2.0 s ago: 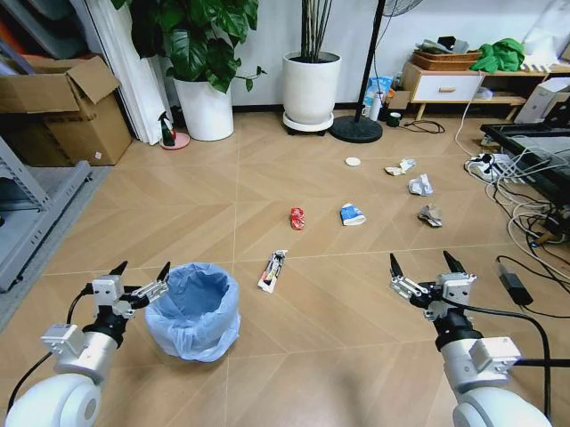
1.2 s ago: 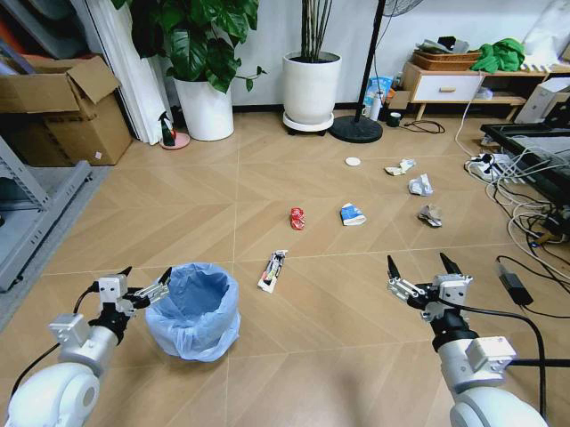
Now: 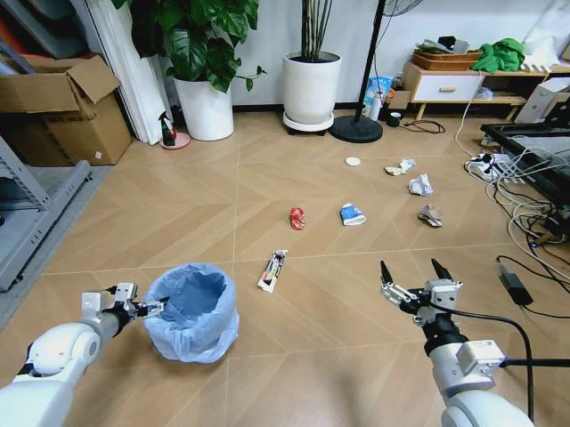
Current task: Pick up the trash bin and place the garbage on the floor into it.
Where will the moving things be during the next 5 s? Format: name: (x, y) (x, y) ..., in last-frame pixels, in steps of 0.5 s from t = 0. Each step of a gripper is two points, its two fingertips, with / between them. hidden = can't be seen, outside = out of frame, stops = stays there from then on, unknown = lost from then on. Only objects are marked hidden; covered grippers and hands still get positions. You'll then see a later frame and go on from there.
trash bin with blue liner: (191, 312) (189, 313) (185, 314) (183, 318) (166, 293) (146, 287) (139, 287) (144, 288) (148, 288) (153, 285) (157, 282)
black and white wrapper: (273, 270) (273, 270) (273, 270) (273, 270) (273, 270) (273, 270) (273, 273) (273, 285) (273, 303) (274, 315) (273, 316)
flattened blue and white paper cup: (353, 214) (353, 214) (353, 214) (353, 214) (353, 214) (353, 214) (353, 216) (356, 225) (359, 236) (362, 243) (362, 244)
crushed red can: (297, 218) (297, 218) (297, 218) (297, 218) (297, 218) (297, 218) (297, 219) (298, 228) (300, 240) (302, 248) (301, 249)
robot's left gripper: (138, 299)/(167, 299) (147, 295)/(163, 296) (157, 296)/(158, 296) (157, 296)/(157, 296) (126, 277)/(127, 277) (101, 277)/(101, 277) (92, 278)/(92, 278) (101, 279)/(101, 279) (105, 278)/(106, 278) (108, 277)/(108, 277) (117, 272)/(117, 272)
robot's right gripper: (429, 260)/(385, 263) (427, 262)/(383, 265) (426, 263)/(382, 266) (434, 258)/(390, 260) (448, 250)/(403, 250) (448, 250)/(403, 250) (445, 251)/(400, 251) (440, 253)/(396, 254) (434, 253)/(391, 255) (425, 256)/(383, 258) (395, 255)/(361, 260)

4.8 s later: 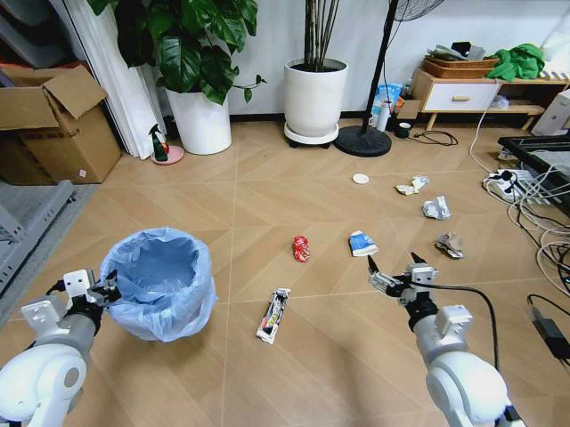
trash bin with blue liner: (158, 284) (157, 280) (156, 279) (155, 279) (156, 278) (157, 279) (159, 279) (161, 278) (162, 280) (177, 290) (200, 301)
black and white wrapper: (273, 316) (273, 316) (273, 316) (273, 316) (273, 316) (273, 316) (276, 314) (279, 310) (289, 297) (286, 244) (255, 204)
robot's left gripper: (115, 274)/(115, 274) (113, 270)/(113, 270) (111, 269)/(111, 269) (111, 268)/(111, 268) (113, 268)/(113, 268) (113, 269)/(114, 269) (116, 268)/(116, 268) (117, 267)/(117, 267) (118, 269)/(118, 269) (132, 278)/(132, 278) (171, 282)/(171, 282)
robot's right gripper: (409, 254)/(371, 257) (363, 249)/(334, 258) (299, 265)/(276, 276) (285, 287)/(265, 301) (281, 294)/(259, 304) (285, 299)/(263, 308) (286, 300)/(266, 308) (280, 304)/(273, 306) (284, 295)/(284, 295) (295, 236)/(294, 236) (249, 174)/(249, 174)

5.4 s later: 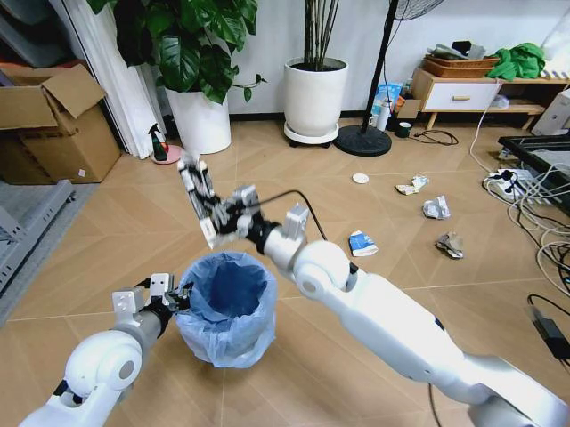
trash bin with blue liner: (225, 309) (224, 304) (222, 301) (206, 294) (168, 281) (147, 275) (150, 278) (155, 279) (160, 279) (163, 278) (166, 278)
black and white wrapper: (201, 200) (207, 238) (217, 271) (208, 286) (170, 277) (148, 272) (151, 275) (156, 274) (162, 273) (165, 273) (168, 272)
flattened blue and white paper cup: (362, 244) (362, 244) (362, 244) (362, 244) hidden hidden (362, 244) (362, 246) (367, 260) (373, 277) (377, 296)
crushed red can: hidden (301, 249) (301, 249) (301, 249) (301, 249) (301, 249) (301, 249) (300, 251) (303, 265) (305, 283) (304, 302)
robot's left gripper: (192, 285)/(192, 285) (190, 280)/(190, 280) (187, 278)/(187, 278) (172, 274)/(172, 274) (125, 267)/(126, 267) (94, 271)/(95, 271) (106, 271)/(106, 271) (112, 270)/(112, 270) (118, 269)/(118, 269) (121, 267)/(121, 267) (122, 267)/(123, 267)
robot's right gripper: (199, 203)/(199, 203) (204, 234)/(204, 234) (210, 240)/(199, 250) (236, 207)/(208, 227) (332, 197)/(301, 208) (388, 224)/(355, 230) (445, 245)/(407, 242) (446, 246)/(408, 242) (441, 248)/(404, 245) (440, 249)/(403, 245) (436, 252)/(399, 249)

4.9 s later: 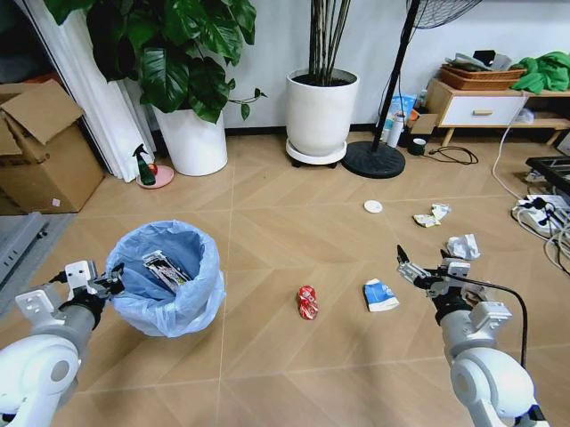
flattened blue and white paper cup: (379, 296) (366, 296) (341, 297) (326, 298) (325, 298) (325, 298) (325, 298) (324, 298) (322, 293) (325, 282) (265, 230)
crushed red can: (307, 302) (293, 302) (267, 304) (252, 304) stops
robot's left gripper: (122, 267)/(122, 267) (124, 267)/(124, 267) (127, 267)/(128, 267) (131, 266)/(131, 266) (115, 265)/(115, 265) (110, 266)/(110, 266) (113, 265)/(113, 265) (116, 264)/(116, 264) (117, 264)/(117, 264) (121, 264)/(121, 264) (128, 266)/(128, 266)
robot's right gripper: (438, 251)/(401, 248) (434, 253)/(397, 250) (433, 254)/(396, 251) (393, 265)/(363, 268) (360, 270)/(336, 275) (343, 287)/(321, 291) (338, 283)/(321, 286) (334, 293)/(328, 294) (332, 295)/(332, 295) (336, 276)/(336, 276) (307, 203)/(307, 203)

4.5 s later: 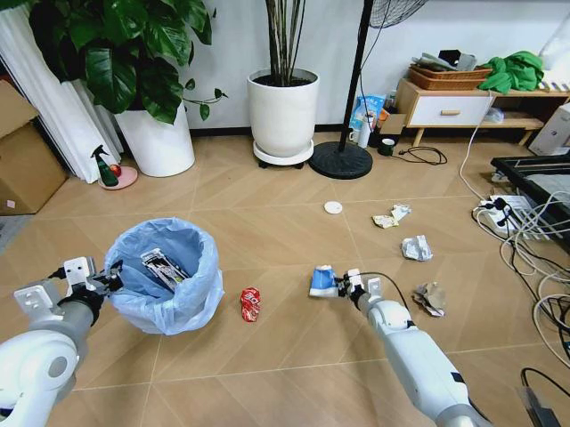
flattened blue and white paper cup: (325, 282) (265, 230) (204, 194) (150, 223) (156, 250) (163, 277) (164, 280) (167, 279) stops
robot's right gripper: (336, 276)/(336, 276) (307, 203)/(307, 203) (208, 179)/(208, 179) (165, 209)/(165, 209) (169, 215)/(159, 225) (247, 190)/(222, 202) (272, 248)/(249, 259) (253, 281)/(230, 293) (263, 292)/(242, 305) (258, 293)/(237, 306) (264, 298)/(247, 310)

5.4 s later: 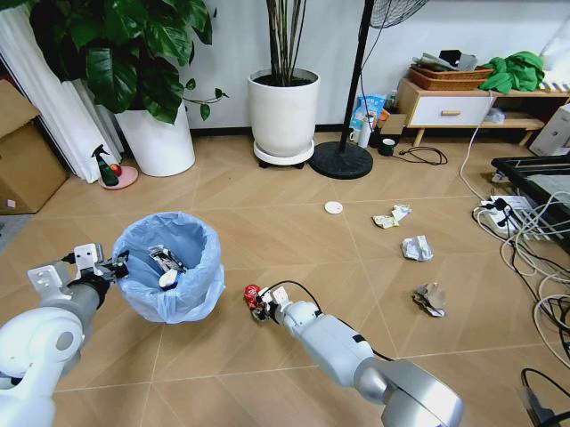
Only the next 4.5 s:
trash bin with blue liner: (169, 267) (170, 268) (171, 270) (172, 273) (173, 274) (174, 274) (174, 273) (175, 275) (178, 280) (180, 282)
black and white wrapper: (170, 264) (171, 265) (172, 267) (173, 269) (174, 270) (175, 270) (175, 270) (176, 271) (178, 275) (180, 277)
flattened blue and white paper cup: (170, 278) (171, 279) (172, 281) (173, 283) (174, 285) (175, 285) (175, 284) (176, 285) (178, 290) (180, 291)
crushed red can: (254, 301) (249, 296) (242, 256) (233, 195) (169, 200) (152, 233) (160, 281) (162, 283) (163, 288) (165, 290)
robot's left gripper: (127, 254)/(127, 254) (128, 254)/(129, 254) (129, 255)/(129, 255) (131, 258)/(131, 258) (134, 260)/(134, 260) (135, 260)/(135, 260) (134, 258)/(134, 258) (135, 260)/(135, 260) (138, 265)/(138, 265) (141, 266)/(141, 265)
robot's right gripper: (260, 302)/(251, 308) (257, 301)/(250, 306) (249, 268)/(240, 272) (248, 198)/(239, 201) (173, 202)/(162, 207) (163, 243)/(151, 254) (181, 227)/(152, 249) (259, 183)/(228, 194) (335, 219)/(305, 226) (380, 236)/(348, 238)

